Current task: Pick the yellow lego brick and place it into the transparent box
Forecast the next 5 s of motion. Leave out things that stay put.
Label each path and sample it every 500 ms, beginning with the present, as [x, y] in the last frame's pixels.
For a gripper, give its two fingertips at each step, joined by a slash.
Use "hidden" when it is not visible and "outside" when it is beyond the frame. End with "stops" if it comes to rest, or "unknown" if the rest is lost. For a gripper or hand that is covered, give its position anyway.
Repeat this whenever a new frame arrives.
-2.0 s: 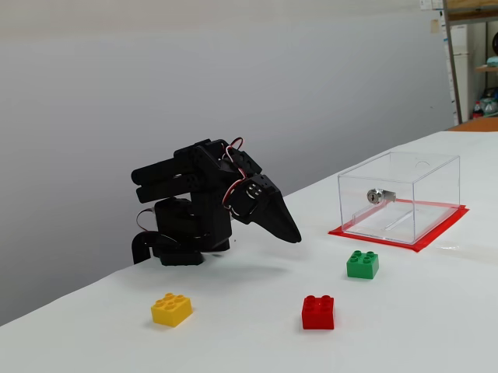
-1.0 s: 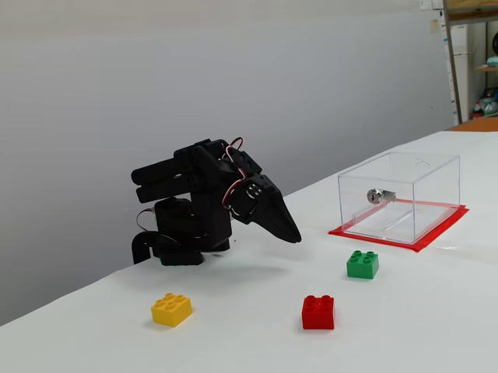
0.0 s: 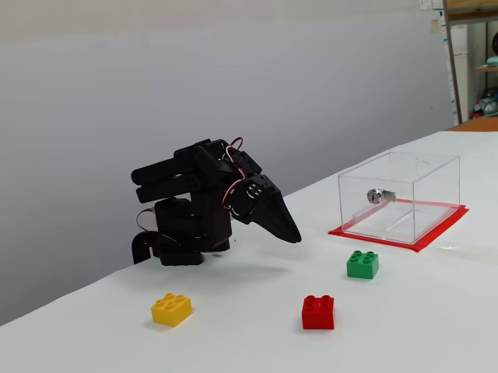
gripper: [292, 254]/[292, 254] [292, 254]/[292, 254] [292, 254]/[292, 254] [294, 252]/[294, 252] [302, 220]/[302, 220] [297, 197]/[297, 197] [266, 197]/[266, 197] [207, 228]/[206, 228] [175, 264]/[174, 264] [161, 282]/[160, 282] [161, 292]/[137, 289]

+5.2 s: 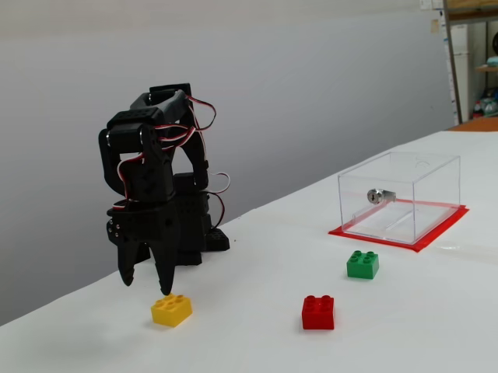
yellow lego brick: [171, 310] [171, 310] [172, 310] [173, 310] [175, 304] [178, 266] [204, 183] [269, 95] [328, 79] [368, 93] [389, 116]
gripper: [161, 294]/[132, 289] [173, 303]/[143, 298] [184, 310]/[153, 306] [184, 310]/[166, 308] [184, 310]/[167, 307] [187, 282]/[169, 282] [216, 178]/[195, 185] [286, 95]/[269, 104] [333, 75]/[327, 83] [371, 89]/[371, 96] [393, 123]/[397, 128]

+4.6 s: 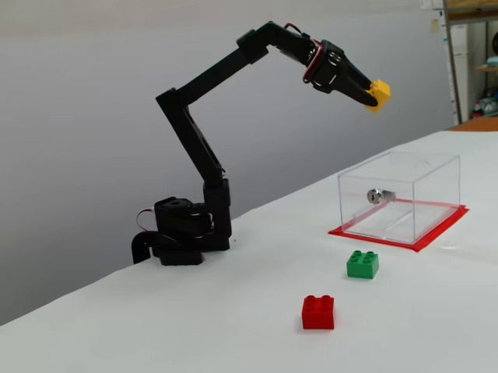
yellow lego brick: [377, 96] [393, 121] [405, 143] [414, 190] [415, 206] stops
gripper: [376, 94]/[378, 101] [396, 135]/[400, 140] [399, 139]/[404, 144] [399, 139]/[408, 149] [400, 138]/[408, 147] [399, 118]/[401, 121] [370, 87]/[370, 88] [312, 130]/[312, 130] [289, 201]/[288, 201] [284, 241]/[284, 241] [283, 255]/[283, 255]

